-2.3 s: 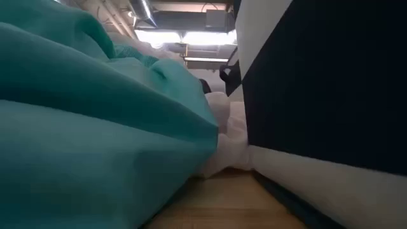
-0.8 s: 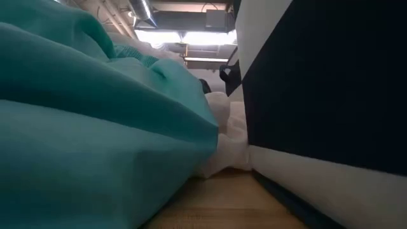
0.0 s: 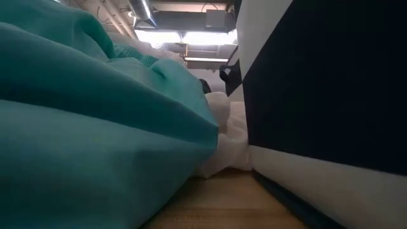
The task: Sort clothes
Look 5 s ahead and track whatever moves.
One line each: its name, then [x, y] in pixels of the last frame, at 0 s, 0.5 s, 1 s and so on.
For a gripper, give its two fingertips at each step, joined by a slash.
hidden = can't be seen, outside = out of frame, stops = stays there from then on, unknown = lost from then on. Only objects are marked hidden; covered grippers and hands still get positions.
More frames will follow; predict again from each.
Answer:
olive green garment: [181, 89] [181, 89] [181, 89] [181, 89] [181, 89] [181, 89] [181, 89] [181, 91] [178, 85] [169, 61] [174, 36]
right gripper: outside outside outside outside [135, 15]/[137, 28] [133, 29]/[143, 40] [141, 64]/[159, 74] [142, 75]/[154, 80] [141, 66]/[148, 69] [142, 28]/[148, 31] outside

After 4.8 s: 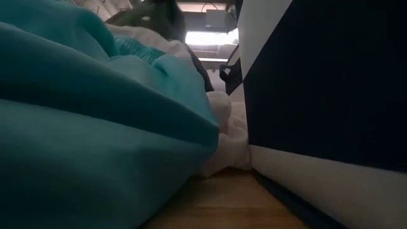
olive green garment: [165, 43] [196, 37] [226, 38] [235, 28] [243, 18] hidden hidden hidden hidden hidden hidden
right gripper: [148, 5]/[153, 8] outside outside outside outside outside outside outside outside outside [143, 16]/[151, 33]

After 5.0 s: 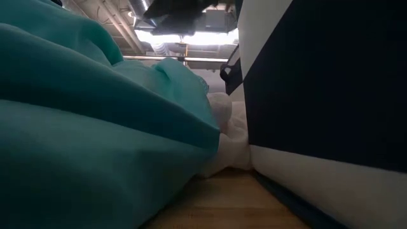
mint green shorts: [90, 125] [90, 125] [90, 126] [88, 121] [75, 92] [118, 80] [173, 56] [202, 50] [226, 53] [235, 62] hidden
right gripper: [143, 16]/[151, 33] [120, 44]/[127, 62] [121, 70]/[133, 79] [128, 68]/[135, 71] [138, 24]/[144, 27] outside outside outside outside outside outside

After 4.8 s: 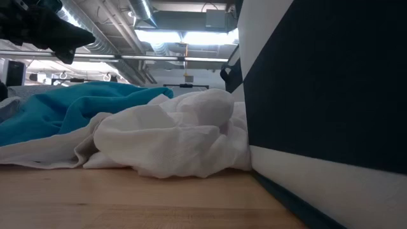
bright blue cloth: [78, 111] [78, 111] [78, 111] [78, 111] [78, 111] [78, 111] [78, 111] [78, 111] [78, 111] [78, 111] [91, 95]
right gripper: outside outside outside outside outside outside [156, 15]/[163, 26] [143, 44]/[150, 51] [127, 80]/[133, 83] [116, 99]/[121, 101] [126, 60]/[130, 64]

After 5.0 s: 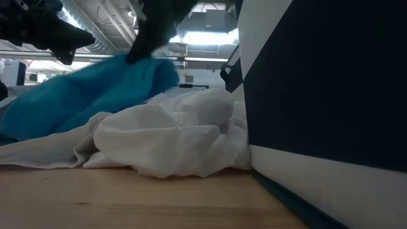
bright blue cloth: [91, 95] [156, 49] [216, 29] hidden hidden hidden hidden hidden hidden hidden hidden
right gripper: [126, 60]/[130, 64] outside outside outside outside outside outside outside [148, 34]/[157, 44] [118, 54]/[130, 60] [88, 97]/[103, 99]

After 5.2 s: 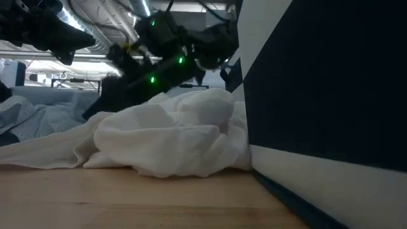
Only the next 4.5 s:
gray-blue patterned shirt: [51, 116] [48, 114] [45, 113] [61, 98] [89, 84] [131, 71] [176, 54] [219, 47] [235, 56] [230, 66]
right gripper: [82, 116]/[97, 118] [83, 120]/[94, 122] [84, 123]/[91, 125] [104, 84]/[110, 87] [133, 38]/[138, 40] [155, 11]/[159, 14] outside outside outside outside

